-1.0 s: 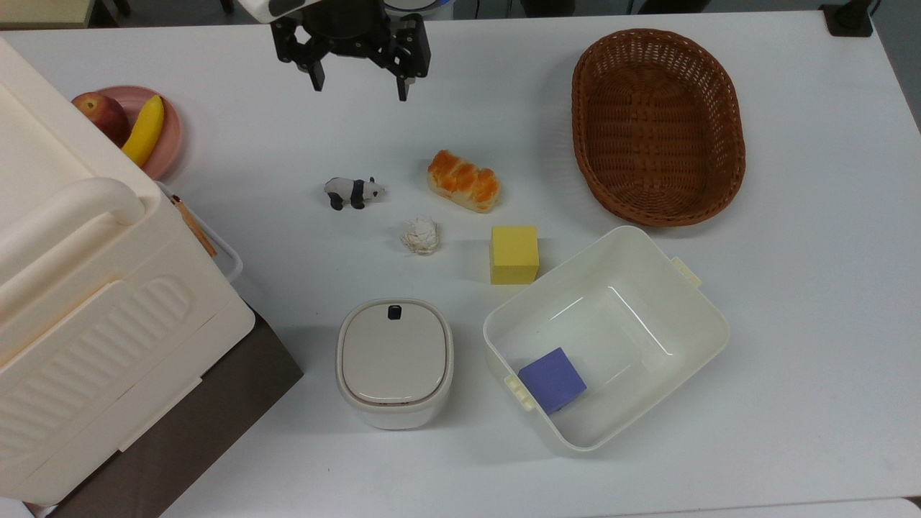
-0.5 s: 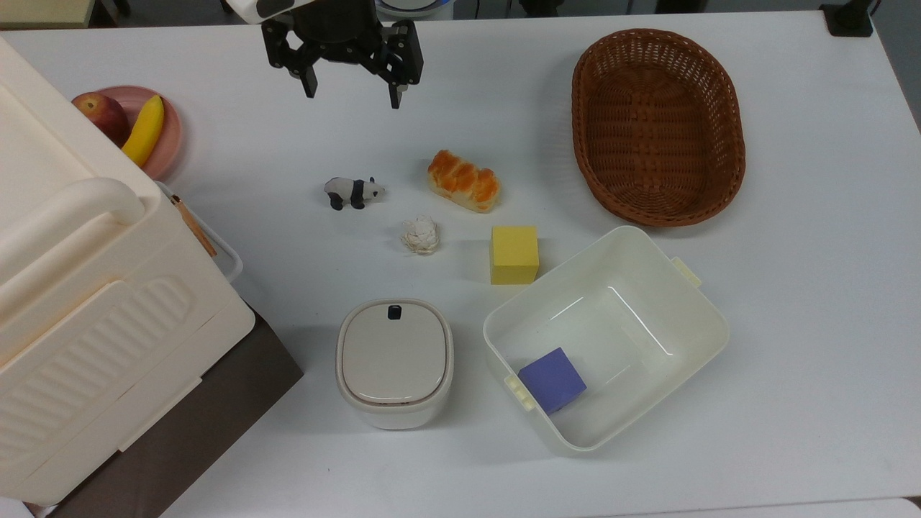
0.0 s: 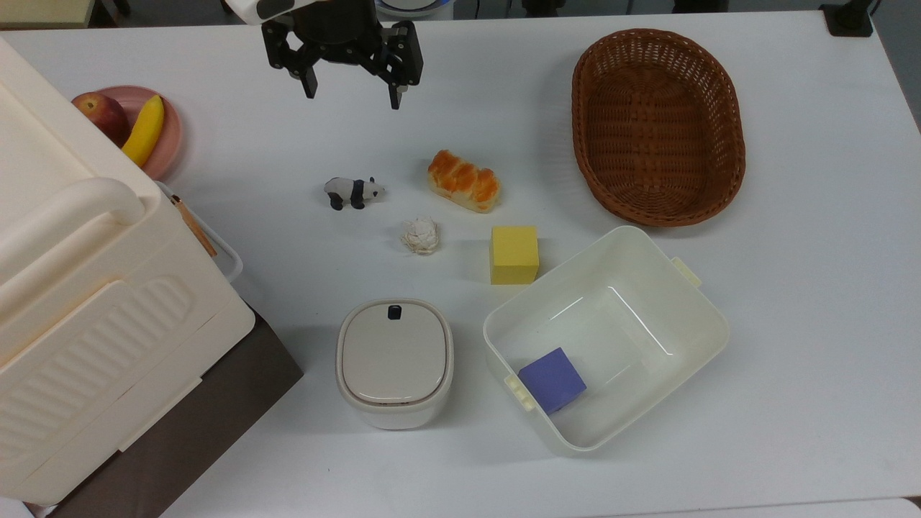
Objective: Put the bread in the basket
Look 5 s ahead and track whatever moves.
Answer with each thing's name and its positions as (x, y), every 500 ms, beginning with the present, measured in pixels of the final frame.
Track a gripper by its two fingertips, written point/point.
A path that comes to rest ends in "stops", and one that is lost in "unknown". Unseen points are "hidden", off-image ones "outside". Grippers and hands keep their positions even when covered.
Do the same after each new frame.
gripper: (315, 93)/(392, 101) (320, 97)/(397, 105) (320, 98)/(397, 105) (320, 98)/(396, 105) (318, 99)/(396, 104) (320, 99)/(397, 100) (325, 111)/(400, 111) (327, 114)/(399, 114) (343, 123)/(415, 113) (405, 149)/(462, 117) (436, 185)/(475, 149)

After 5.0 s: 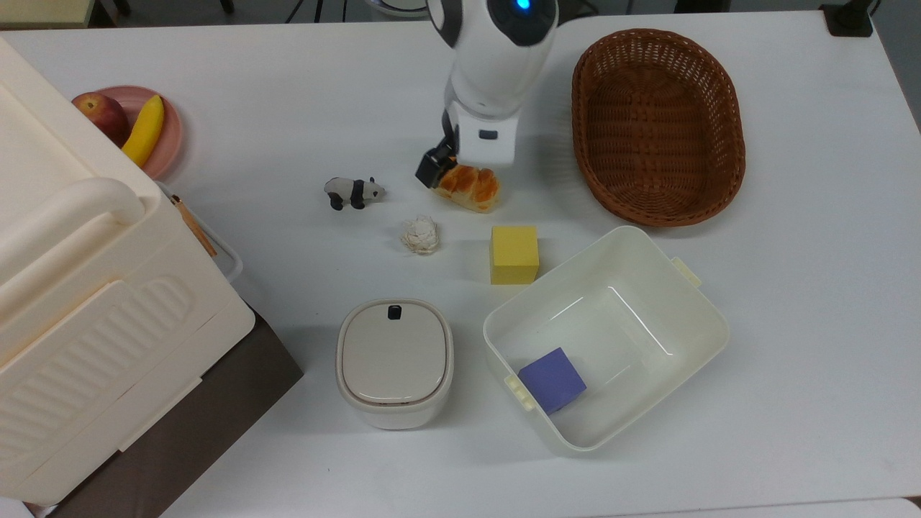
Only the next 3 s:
golden bread roll: (463, 181) (462, 184) (504, 145) (632, 109) (613, 154) (620, 155) (623, 154)
gripper: (436, 185)/(475, 149) (445, 199)/(472, 173) (474, 155)/(504, 132) (610, 112)/(645, 95) (634, 102)/(690, 85) (561, 105)/(626, 99) (382, 89)/(455, 100)

